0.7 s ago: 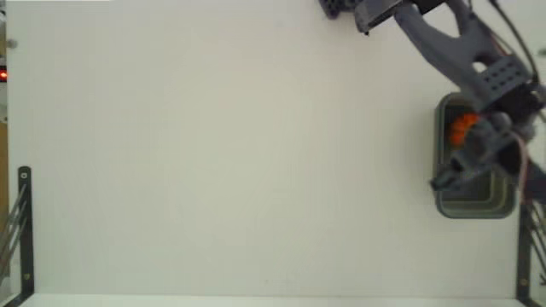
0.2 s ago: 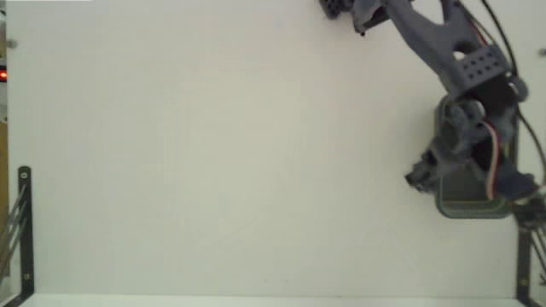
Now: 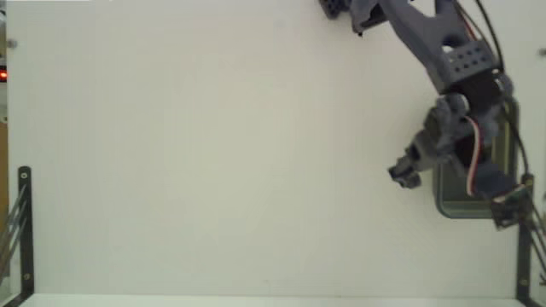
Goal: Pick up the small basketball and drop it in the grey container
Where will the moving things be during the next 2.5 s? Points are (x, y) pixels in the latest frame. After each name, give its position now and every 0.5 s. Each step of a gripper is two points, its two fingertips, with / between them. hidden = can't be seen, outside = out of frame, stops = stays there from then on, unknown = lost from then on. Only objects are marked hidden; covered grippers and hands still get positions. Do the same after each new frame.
gripper: (452, 160)/(419, 89) (417, 149)/(396, 77) (388, 136)/(380, 65) (372, 126)/(371, 56) stops

